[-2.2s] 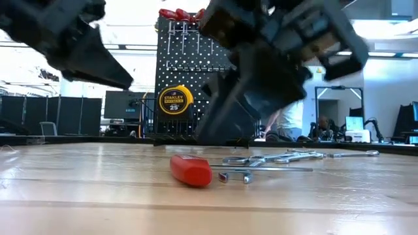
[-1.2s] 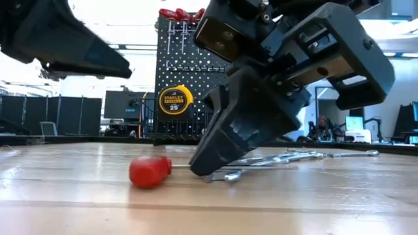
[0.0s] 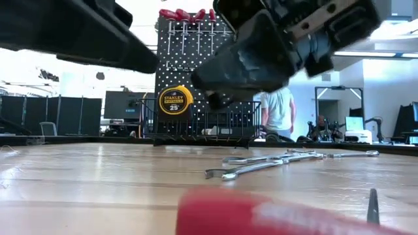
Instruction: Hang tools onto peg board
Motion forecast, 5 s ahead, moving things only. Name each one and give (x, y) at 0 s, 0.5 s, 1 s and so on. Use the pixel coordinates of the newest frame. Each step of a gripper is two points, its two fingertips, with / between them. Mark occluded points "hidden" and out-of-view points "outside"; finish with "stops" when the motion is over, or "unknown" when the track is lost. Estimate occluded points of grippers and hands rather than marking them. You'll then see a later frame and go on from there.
red T-handle hex key: (300, 222) (300, 225) (251, 211) (246, 143) (241, 88) (237, 88) (229, 79) (219, 67) (214, 69) (211, 80) (208, 91)
robot's left gripper: (160, 60)/(138, 51) (161, 75)/(142, 67) (169, 78)/(154, 72) (164, 63)/(145, 54) (188, 84)/(162, 70) (193, 115)/(176, 124) (211, 70)/(199, 73) (214, 61)/(207, 60) (207, 71)/(206, 70) (202, 83)/(201, 82) (206, 85)/(205, 84)
robot's right gripper: (200, 72)/(200, 72) (395, 194)/(294, 177) outside (247, 143)/(247, 143) (250, 111)/(250, 111) (250, 108)/(250, 109) (247, 104)/(247, 105) (230, 81)/(229, 81) (226, 88)/(219, 95) (238, 7)/(223, 24) (234, 8)/(217, 34)

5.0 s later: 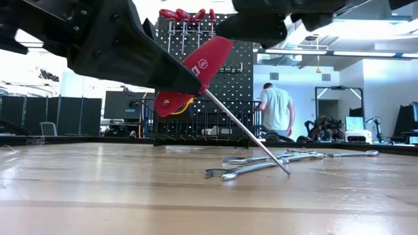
red T-handle hex key: (208, 91) (208, 95) (213, 89) (226, 71) hidden hidden hidden (224, 5) (225, 18) (226, 27) (226, 27)
robot's left gripper: (206, 85)/(205, 84) (206, 89)/(205, 89) (203, 94)/(203, 92) (171, 119)/(165, 123) (158, 93)/(152, 92) (158, 93)/(153, 93) (152, 102)/(146, 105) stops
robot's right gripper: (234, 8)/(217, 34) (204, 59)/(195, 68) (205, 71)/(203, 73) (222, 66)/(221, 66) outside outside outside outside (223, 3)/(226, 5) outside/(232, 1) outside

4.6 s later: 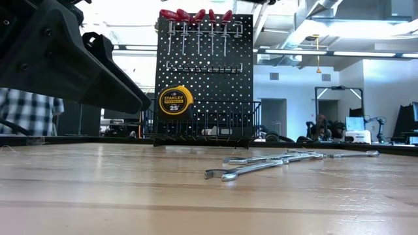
silver combination wrench: (247, 169) (247, 169) (247, 169) (247, 169) (241, 168) (226, 167) (210, 165) (201, 164) (195, 163) (139, 160) (125, 159)
robot's left gripper: (153, 102)/(147, 104) (152, 102)/(146, 103) (178, 103)/(178, 106) (252, 128)/(271, 124) (221, 179)/(225, 179) (196, 156)/(196, 156) (166, 93)/(168, 92) (199, 149)/(211, 149) (193, 193)/(194, 194) (154, 157)/(154, 157) (153, 137)/(153, 137)
robot's right gripper: outside outside (392, 20)/(362, 37) (412, 77)/(388, 81) outside/(404, 66) outside/(404, 42) (408, 38)/(391, 46) (396, 42)/(381, 49) (387, 42)/(375, 50) (368, 50)/(354, 61) (295, 63)/(283, 70)

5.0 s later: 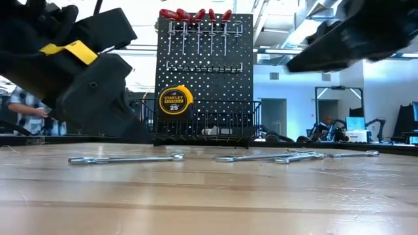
silver combination wrench: (125, 159) (125, 159) (127, 160) (133, 160) (146, 161) (132, 158) (91, 161) (88, 162) (86, 159) (86, 155) (86, 155)
robot's left gripper: (153, 137)/(153, 137) (128, 84)/(128, 84) (124, 83)/(124, 83) (140, 126)/(142, 127) (132, 141)/(136, 147) (136, 140)/(141, 145) (132, 154)/(134, 162) (124, 182)/(124, 185) (132, 176)/(133, 178) (118, 161)/(116, 163) (77, 188)/(73, 191)
robot's right gripper: (295, 63)/(283, 70) (185, 150)/(184, 143) (173, 178)/(173, 174) (183, 163)/(183, 163) (181, 122)/(181, 122) (197, 188)/(189, 179) (194, 197)/(190, 191) (160, 156)/(161, 155) (149, 151)/(149, 151) (161, 177)/(161, 177) (161, 178)/(161, 178)

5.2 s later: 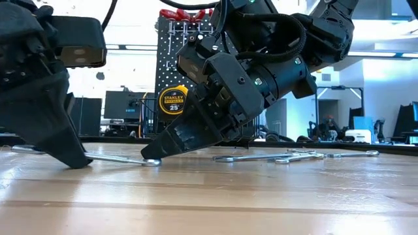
silver combination wrench: (86, 155) (79, 152) (79, 111) (150, 26) (156, 50) (158, 66) (153, 72) (159, 66) (159, 71) (159, 75) (168, 81)
robot's left gripper: (52, 196)/(50, 199) (47, 196)/(46, 197) (96, 96)/(96, 95) (153, 31)/(154, 31) (149, 59)/(150, 59) (157, 73)/(158, 73) (154, 75)/(155, 75) (157, 70)/(158, 70) (158, 76)/(158, 76) (159, 78)/(162, 78) (164, 66)/(171, 65)
robot's right gripper: (161, 178)/(161, 178) (176, 157)/(176, 157) (225, 111)/(223, 110) (255, 108)/(249, 109) (249, 107)/(244, 108) (251, 106)/(245, 106) (243, 105)/(239, 106) stops

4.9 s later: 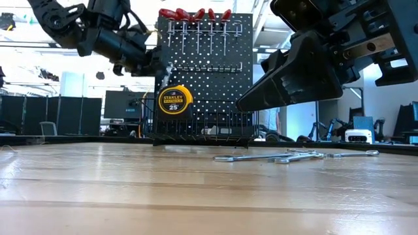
large silver combination wrench: (299, 157) (299, 157) (299, 157) (299, 157) (303, 160) (314, 166) (323, 176) (329, 187) (336, 198) (287, 203) (212, 181)
silver combination wrench: (256, 157) (256, 157) (256, 157) (256, 157) (251, 157) (237, 155) (231, 155) stops
robot's left gripper: (162, 73)/(168, 72) (150, 52)/(155, 50) (128, 53)/(129, 51) (139, 83)/(141, 83) (144, 79)/(145, 80) (162, 62)/(164, 63) (227, 93)/(228, 96) (232, 99)/(232, 102) (216, 96)/(214, 98) (184, 76)/(182, 78) (136, 44)/(134, 46)
robot's right gripper: (241, 106)/(237, 107) (273, 116)/(266, 115) (293, 106)/(287, 106) (319, 137)/(300, 133) (313, 182)/(304, 179) (305, 166)/(302, 165) (278, 145)/(275, 145) outside/(367, 95) outside/(345, 229) outside (209, 165)/(208, 165)

